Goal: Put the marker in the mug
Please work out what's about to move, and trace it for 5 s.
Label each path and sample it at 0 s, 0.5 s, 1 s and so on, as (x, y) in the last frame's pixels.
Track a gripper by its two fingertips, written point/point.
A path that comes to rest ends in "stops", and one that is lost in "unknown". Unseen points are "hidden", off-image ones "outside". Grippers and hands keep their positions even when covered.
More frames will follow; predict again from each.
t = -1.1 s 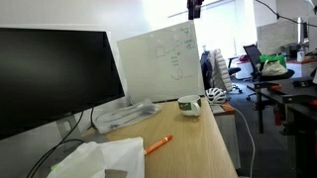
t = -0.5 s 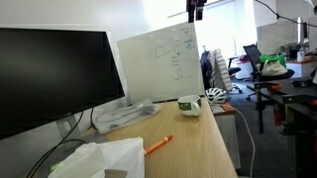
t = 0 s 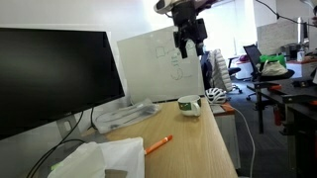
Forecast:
orange marker: (158, 145) (158, 145) (158, 145) (158, 145) (158, 146) (156, 138) (156, 117) (176, 92) (202, 82) (204, 80) (199, 82)
white plastic bag: (101, 160) (101, 160) (101, 160) (101, 160) (101, 160) (98, 160) (94, 159) stops
gripper: (185, 58)/(200, 55) (178, 98)/(195, 97) (164, 113)/(179, 115) (159, 131)/(169, 134) (156, 143)/(163, 146) (151, 145)/(153, 147) (154, 119)/(155, 120) (169, 90)/(171, 90) (202, 84)/(204, 84) (200, 80)/(202, 81) (196, 84)/(198, 85)

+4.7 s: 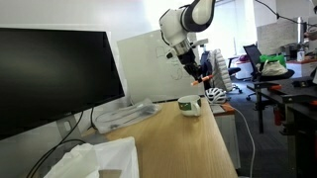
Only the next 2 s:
orange marker: (202, 80) (198, 83) (196, 90) (193, 98) (192, 103)
gripper: (198, 82)/(200, 82) (195, 85)/(197, 86) (196, 90)/(198, 91) (187, 91)/(192, 93) (177, 83)/(186, 87)

